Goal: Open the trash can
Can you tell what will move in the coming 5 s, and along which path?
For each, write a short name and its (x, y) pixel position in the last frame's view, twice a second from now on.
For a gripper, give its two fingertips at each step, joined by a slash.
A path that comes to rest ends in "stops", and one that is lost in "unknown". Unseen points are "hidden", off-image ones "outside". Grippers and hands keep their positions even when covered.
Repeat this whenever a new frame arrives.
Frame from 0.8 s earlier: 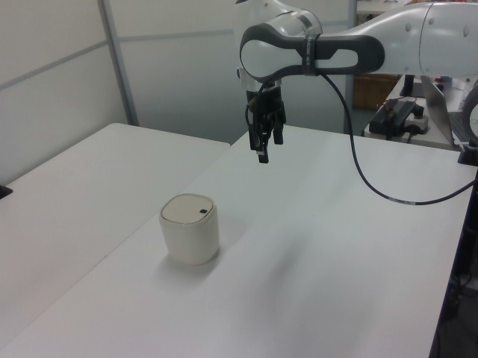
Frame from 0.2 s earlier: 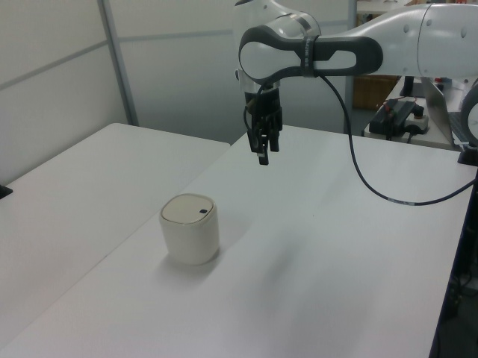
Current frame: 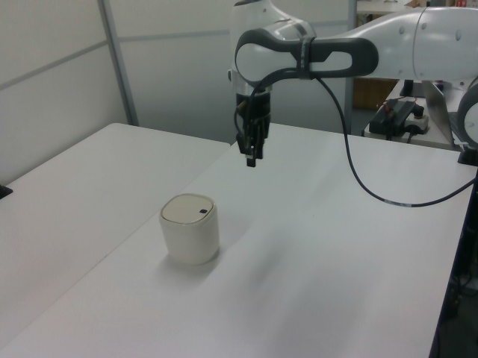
robot gripper: (251, 166)/(258, 158) (199, 181)/(201, 179) (186, 208)/(188, 205) (182, 217)/(183, 215) (183, 218)/(185, 215) (195, 196)/(197, 194) (211, 168)/(213, 166) (213, 194)/(215, 191) (214, 202)/(216, 200) (210, 201)/(212, 199) (205, 206)/(207, 203)

